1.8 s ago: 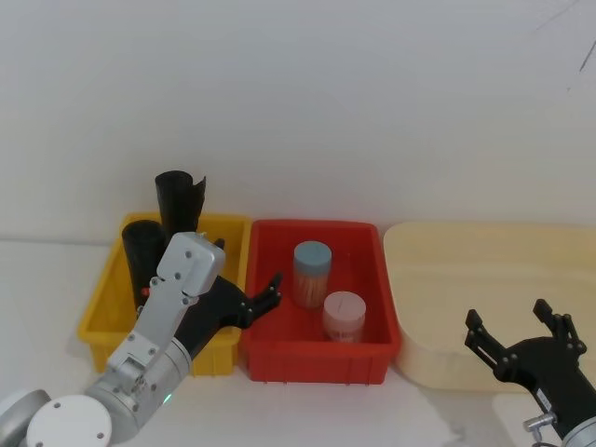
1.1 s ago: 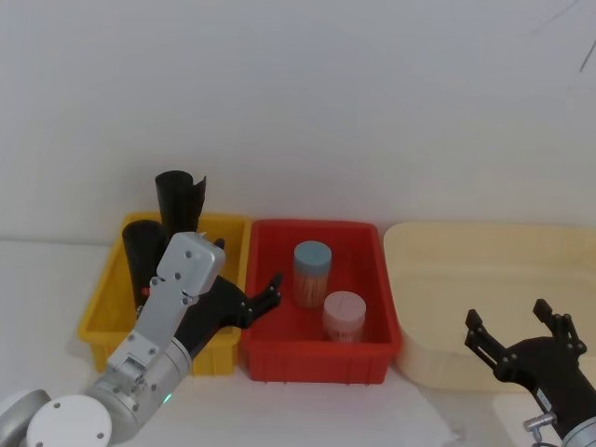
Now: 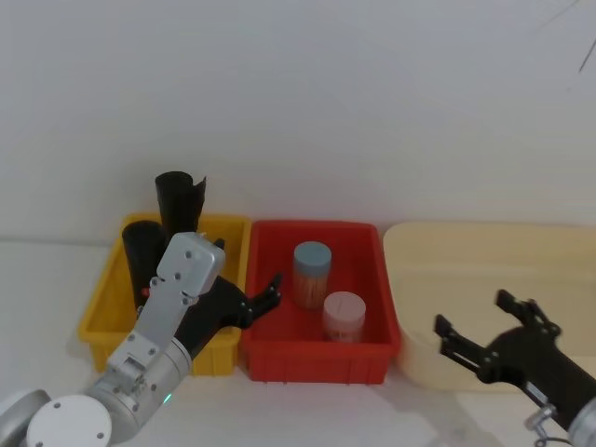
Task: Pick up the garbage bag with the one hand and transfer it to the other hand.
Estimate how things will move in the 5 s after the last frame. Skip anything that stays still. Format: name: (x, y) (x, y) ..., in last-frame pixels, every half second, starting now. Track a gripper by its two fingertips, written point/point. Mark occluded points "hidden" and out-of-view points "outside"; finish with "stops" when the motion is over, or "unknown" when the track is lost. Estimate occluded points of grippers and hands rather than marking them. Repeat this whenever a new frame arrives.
pink-lidded toothpick jar: (343, 327) (343, 327) (343, 327) (343, 327) (343, 327) (343, 326) (352, 295) (392, 252) (442, 236) (476, 304) (503, 309)
robot's right gripper: (437, 321)/(495, 294) (369, 318)/(419, 284) (337, 311)/(384, 277) (319, 317)/(363, 281) (314, 320)/(356, 285) (320, 315)/(347, 292) (327, 287)/(357, 264) (369, 213)/(402, 190) (422, 212)/(456, 189) (440, 251)/(482, 218) (446, 263)/(492, 226)

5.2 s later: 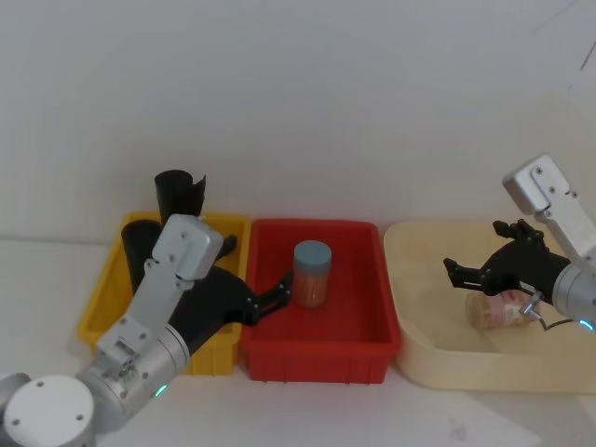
black garbage bag roll with label: (151, 277) (151, 277) (151, 277) (151, 277) (151, 277) (151, 276) (152, 275) (150, 272) (152, 257) (169, 193) (221, 178)
robot's left gripper: (239, 234)/(293, 271) (215, 253)/(273, 287) (162, 269)/(226, 297) (110, 270)/(177, 294) (100, 252)/(165, 276) (107, 225)/(169, 249) (117, 219)/(173, 238) (132, 221)/(166, 232) (136, 210)/(165, 219) (149, 137)/(176, 146) (205, 106)/(231, 115)

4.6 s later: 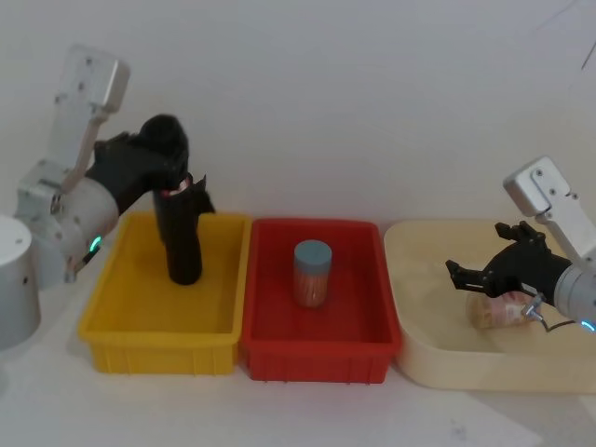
black garbage bag roll with label: (172, 181) (233, 177) (287, 174) (316, 176) (323, 176) (328, 176) (339, 181) (348, 193) stops
robot's left gripper: (157, 124)/(184, 133) (220, 107)/(246, 117) (281, 114)/(305, 124) (307, 115)/(330, 125) (314, 115)/(338, 125) (319, 112)/(343, 123) (338, 119)/(361, 132) (349, 132)/(369, 146) (349, 128)/(370, 142) (351, 119)/(372, 131) (352, 128)/(374, 137)
robot's right gripper: (449, 267)/(495, 230) (449, 267)/(495, 230) (449, 267)/(495, 230) (445, 266)/(490, 228) (405, 246)/(449, 205) (368, 239)/(410, 198) (359, 248)/(400, 208) (356, 240)/(397, 200) (328, 244)/(366, 201) (311, 255)/(347, 211) (310, 242)/(349, 201)

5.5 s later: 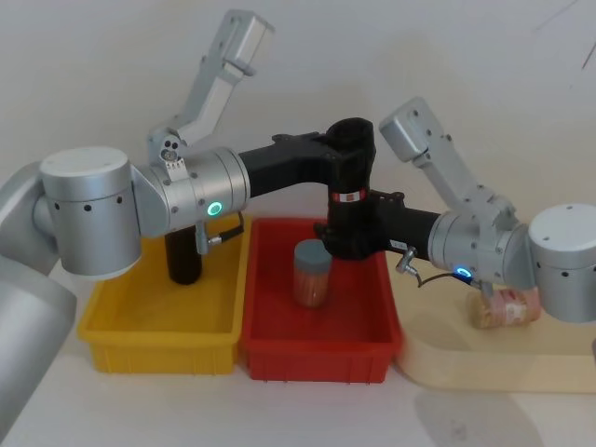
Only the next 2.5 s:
pink-lidded toothpick jar: (503, 308) (503, 308) (503, 308) (503, 308) (528, 314) (529, 315)
black garbage bag roll with label: (349, 190) (352, 188) (395, 198) (437, 208) (453, 273) (449, 286)
robot's left gripper: (351, 133)/(373, 141) (351, 134)/(375, 143) (340, 131)/(386, 149) stops
robot's right gripper: (316, 228)/(343, 201) (320, 223)/(342, 202) (339, 219)/(362, 199) (402, 224)/(426, 207) (454, 263)/(491, 237) (469, 276)/(512, 246)

